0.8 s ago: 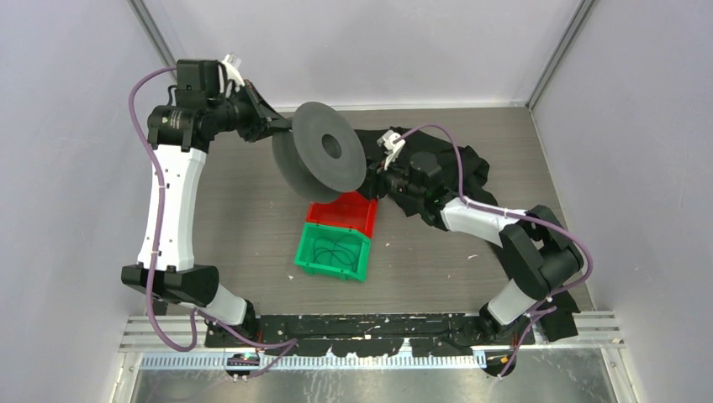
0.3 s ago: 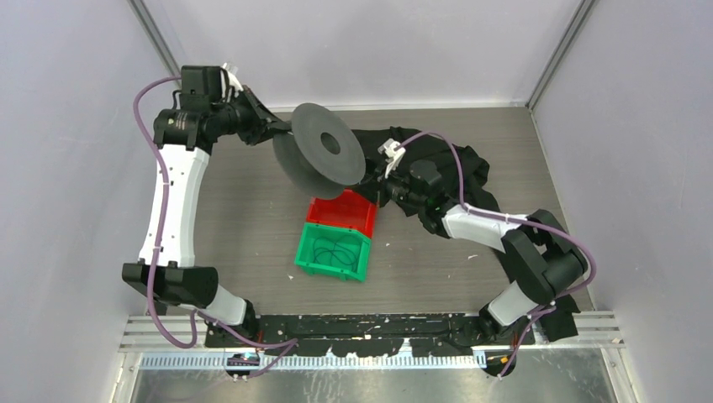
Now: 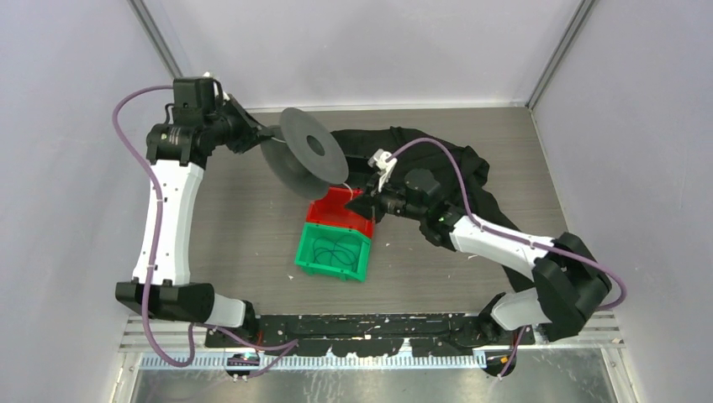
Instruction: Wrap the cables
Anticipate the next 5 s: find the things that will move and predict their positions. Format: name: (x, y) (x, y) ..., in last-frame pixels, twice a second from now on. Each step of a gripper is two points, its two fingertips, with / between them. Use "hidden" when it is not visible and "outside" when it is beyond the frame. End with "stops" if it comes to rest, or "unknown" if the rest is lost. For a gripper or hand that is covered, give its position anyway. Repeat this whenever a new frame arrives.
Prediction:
grey spool: (304, 154) (282, 172) (271, 197) (263, 205) (265, 193) (266, 192) (263, 202) (262, 203) (258, 199) (267, 204) (270, 205)
thin white cable: (315, 168) (285, 178) (271, 189) (264, 182) (265, 170) (264, 175) (252, 214) (249, 219) (249, 233) (286, 241) (287, 242)
robot's left gripper: (270, 134)/(271, 133) (253, 150)/(254, 149) (256, 166)/(257, 166) (262, 170)/(263, 170) (268, 158)/(269, 159) (273, 160)/(273, 161) (269, 177)/(269, 179) (263, 174)/(263, 175) (247, 166)/(248, 166) (249, 183)/(250, 183) (246, 190)/(249, 185)
robot's right gripper: (346, 205)/(346, 205) (310, 193)/(310, 193) (276, 200)/(276, 200) (266, 185)/(266, 185) (269, 171)/(269, 171) (270, 170)/(270, 170) (292, 136)/(292, 136) (304, 156)/(304, 156) (328, 144)/(328, 144) stops

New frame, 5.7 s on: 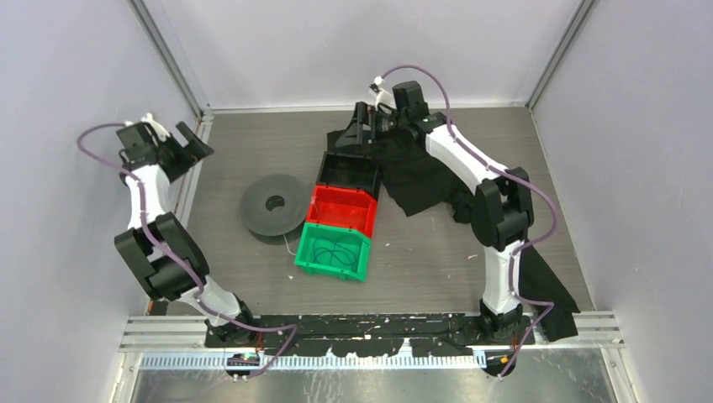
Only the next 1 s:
robot's left gripper: (190, 169)/(213, 150) (221, 168)/(252, 153) (226, 206)/(257, 191)
robot's right gripper: (337, 146)/(355, 150) (413, 136)/(448, 139) (448, 157)/(484, 164)

